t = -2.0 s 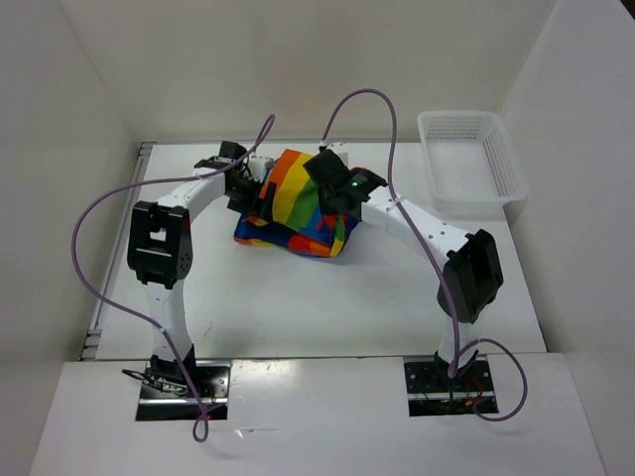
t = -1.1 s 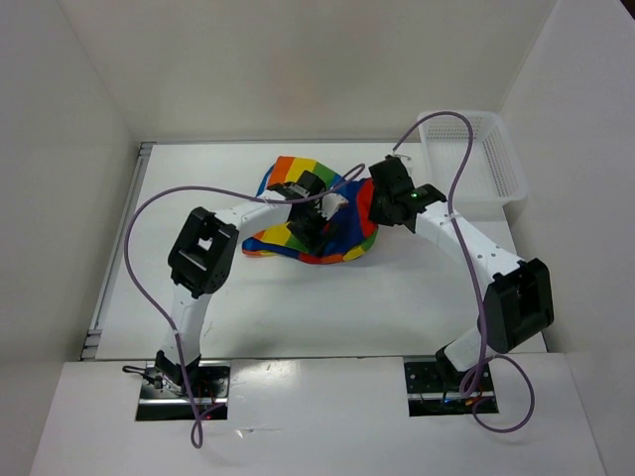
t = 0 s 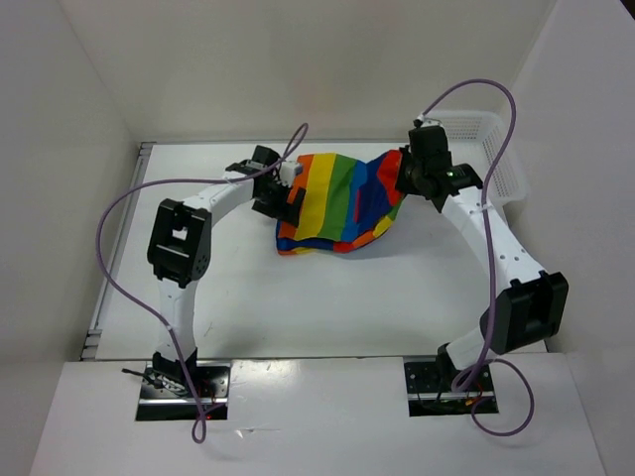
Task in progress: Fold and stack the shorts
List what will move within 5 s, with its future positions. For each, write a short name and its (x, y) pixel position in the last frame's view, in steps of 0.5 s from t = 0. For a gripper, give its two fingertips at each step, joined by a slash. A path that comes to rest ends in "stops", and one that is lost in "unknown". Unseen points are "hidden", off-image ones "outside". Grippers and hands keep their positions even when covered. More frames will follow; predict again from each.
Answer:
rainbow striped shorts: (336, 202) (323, 204) (312, 208) (303, 210) (297, 209) (297, 209) (297, 209) (297, 209) (297, 209) (301, 201) (302, 196)
robot's left gripper: (273, 215)/(296, 224) (282, 219)/(292, 224) (279, 222)/(293, 226) (237, 217)/(260, 217) (203, 201)/(228, 198) (242, 194)/(265, 199) (274, 210)/(296, 218) (261, 218)/(281, 226) (261, 204)/(282, 213) (269, 230)/(288, 240) (265, 227)/(282, 239)
robot's right gripper: (399, 182)/(400, 183) (328, 177)/(328, 177) (282, 198)/(283, 198) (274, 211)/(274, 211) (257, 247)/(276, 235) (286, 207)/(286, 207) (316, 240)/(316, 240) (323, 227)/(323, 227) (322, 185)/(322, 185) (322, 184)/(322, 184) (331, 173)/(331, 173)

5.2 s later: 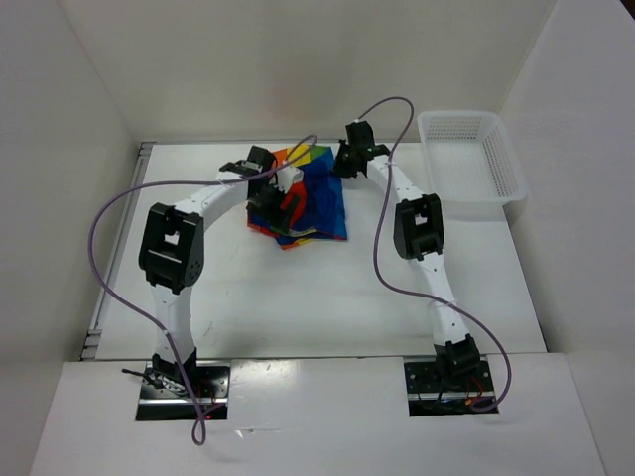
rainbow striped shorts: (302, 196) (302, 196) (302, 196) (301, 198) (298, 201) (294, 207) (289, 210) (287, 211) (287, 210) (298, 199) (291, 202)
robot's left gripper: (267, 218)/(287, 230) (262, 192)/(283, 201) (261, 213)/(281, 220) (271, 222)/(274, 223) (268, 210)/(268, 210) (262, 239)/(262, 239) (254, 242)/(254, 242) (253, 241)/(253, 241) (253, 241)/(253, 241) (256, 239)/(256, 239) (244, 228)/(259, 237)
robot's right gripper: (330, 173)/(331, 173) (332, 164)/(342, 166) (336, 210)/(346, 213) (335, 220)/(342, 222) (342, 225)/(342, 225) (340, 229)/(340, 229) (330, 167)/(351, 170) (312, 175)/(330, 178) (310, 184)/(310, 184) (328, 167)/(328, 167) (332, 165)/(345, 171)

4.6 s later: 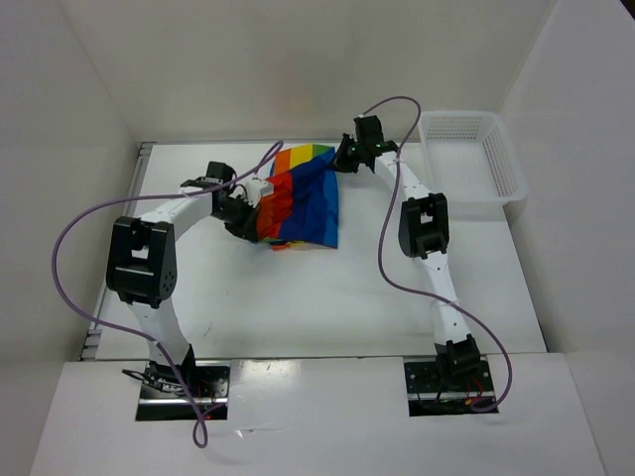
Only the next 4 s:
rainbow striped shorts: (300, 197) (290, 203) stops
robot's left gripper: (256, 239)/(256, 239) (243, 224)/(258, 233) (250, 182)/(260, 186) (258, 203)/(262, 204) (252, 205)/(262, 207) (239, 152)/(264, 159) (174, 206)/(208, 210) (125, 228)/(164, 222) (130, 231)/(167, 225)
robot's right gripper: (328, 168)/(328, 168) (333, 165)/(346, 171) (327, 176)/(327, 176) (318, 233)/(318, 233) (316, 237)/(316, 237) (323, 191)/(334, 192) (383, 228)/(415, 237) (403, 222)/(434, 233) (412, 222)/(444, 236)

